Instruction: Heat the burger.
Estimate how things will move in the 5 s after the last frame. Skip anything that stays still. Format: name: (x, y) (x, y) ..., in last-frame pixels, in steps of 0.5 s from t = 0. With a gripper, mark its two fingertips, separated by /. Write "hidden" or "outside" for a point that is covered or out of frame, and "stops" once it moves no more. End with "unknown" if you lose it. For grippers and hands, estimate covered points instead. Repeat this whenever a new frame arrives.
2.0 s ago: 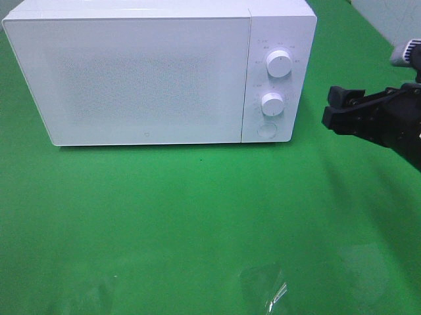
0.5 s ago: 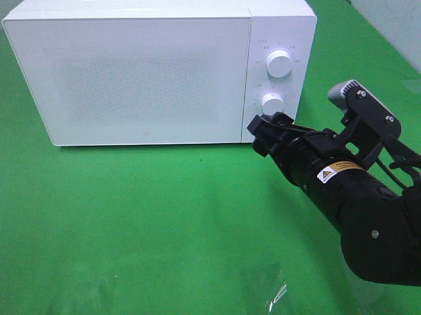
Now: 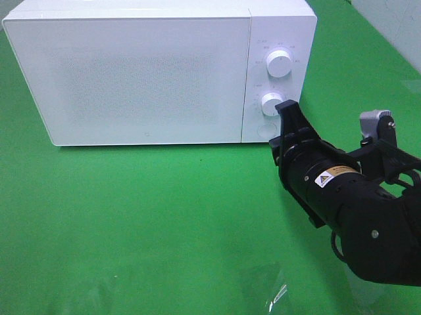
white microwave door: (135, 81) (135, 81) (135, 81) (135, 81) (135, 81) (135, 81) (135, 81) (130, 92) (105, 118) (78, 139) (75, 140)
right gripper: (273, 143)/(274, 138) (276, 146)/(277, 141) (273, 144)/(273, 139) (263, 141)/(264, 136) (264, 135)/(264, 130) (266, 132)/(266, 128) (264, 132)/(265, 127) (262, 132)/(263, 127) (262, 132)/(263, 127) (262, 132)/(262, 127) (260, 129)/(261, 125)

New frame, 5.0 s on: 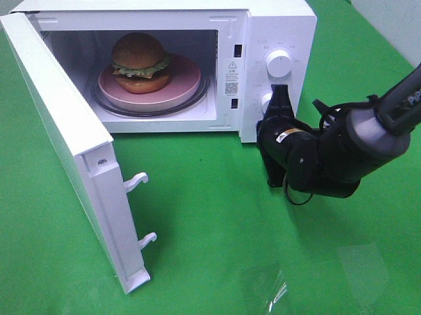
right gripper: (260, 129)/(261, 125) (251, 140)/(250, 136) (251, 158)/(253, 154) (270, 164)/(273, 161) (267, 162)/(271, 159) (259, 159)/(261, 156) (250, 154)/(252, 151) (215, 127)/(217, 124) (187, 131)/(185, 108) (172, 129)/(171, 93) (167, 125)/(166, 91)

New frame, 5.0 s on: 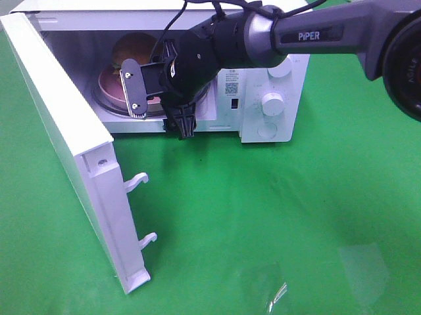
pink plate: (149, 82) (149, 82) (155, 80) (159, 82) (162, 86) (161, 89) (160, 93) (176, 112) (195, 124) (224, 145) (280, 164)
burger: (140, 64) (140, 64) (148, 63) (153, 64) (157, 67) (154, 69) (153, 72) (168, 90) (187, 100) (216, 118) (272, 135)
right gripper: (167, 125)/(166, 91) (168, 123)/(167, 89) (168, 110)/(168, 95) (171, 106)/(171, 99) (174, 109)/(174, 103) (177, 112)/(177, 106) (188, 117)/(188, 111) (213, 136)/(212, 129) (239, 148)/(238, 141) (278, 171)/(277, 163) (342, 190)/(341, 182)

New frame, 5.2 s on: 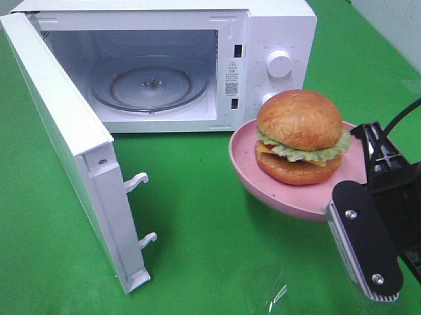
pink plate: (309, 167) (391, 164) (420, 136) hidden hidden hidden (420, 213) stops
burger: (301, 138) (385, 139) hidden hidden hidden hidden hidden hidden hidden hidden hidden
right gripper: (372, 194)/(372, 184) (420, 188)/(420, 180) (420, 159)/(420, 152) (420, 207)/(420, 199) (420, 220)/(420, 212) (406, 228)/(420, 212) (395, 235)/(420, 211) outside outside outside outside

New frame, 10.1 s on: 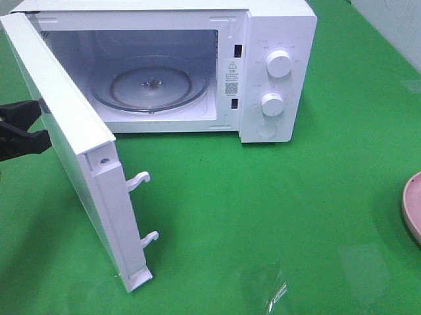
white microwave door: (76, 140) (100, 117) (125, 93) (135, 82) stops
left gripper: (36, 105)/(39, 109) (88, 89)/(93, 92) (141, 73)/(146, 75) (193, 69)/(199, 70) (204, 71)/(210, 73) (208, 119)/(214, 120) (218, 205)/(225, 206) (127, 192)/(164, 199) (23, 145)/(72, 158) outside outside

